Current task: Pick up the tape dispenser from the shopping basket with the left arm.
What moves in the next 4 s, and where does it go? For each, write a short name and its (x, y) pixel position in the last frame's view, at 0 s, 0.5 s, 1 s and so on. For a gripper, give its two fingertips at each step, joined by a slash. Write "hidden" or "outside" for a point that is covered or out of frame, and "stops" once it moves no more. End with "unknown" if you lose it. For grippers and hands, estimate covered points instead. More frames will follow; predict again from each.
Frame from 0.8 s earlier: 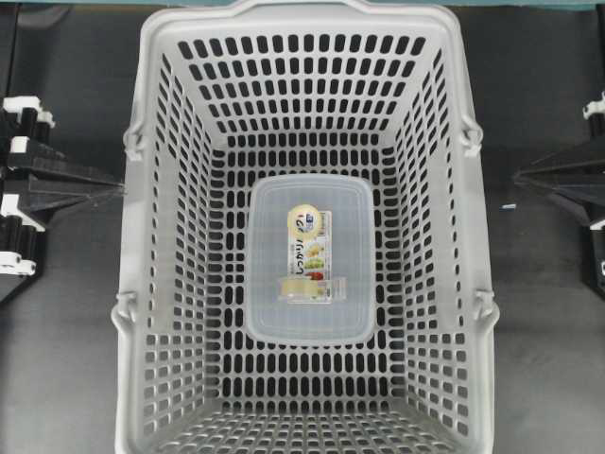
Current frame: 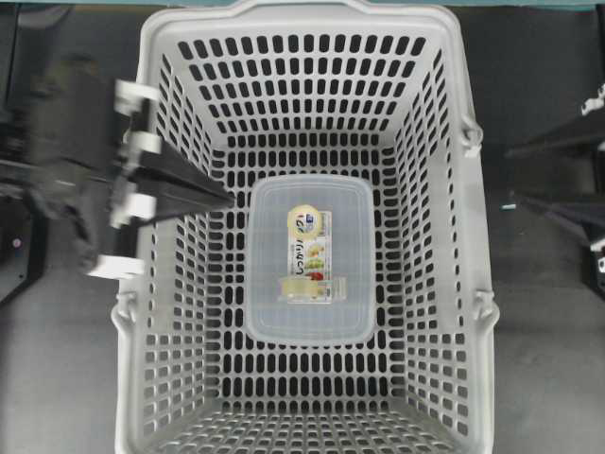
clear tape dispenser with yellowish tape: (313, 288) (313, 288) (311, 288) (309, 288) (322, 271) (320, 242) stops
left gripper: (233, 198)/(233, 202) (286, 226)/(286, 266) (305, 249)/(305, 293) (300, 269)/(300, 298) (314, 257)/(313, 283) (315, 226)/(314, 256) stops
right gripper: (506, 152)/(510, 196) (505, 145)/(506, 203) stops

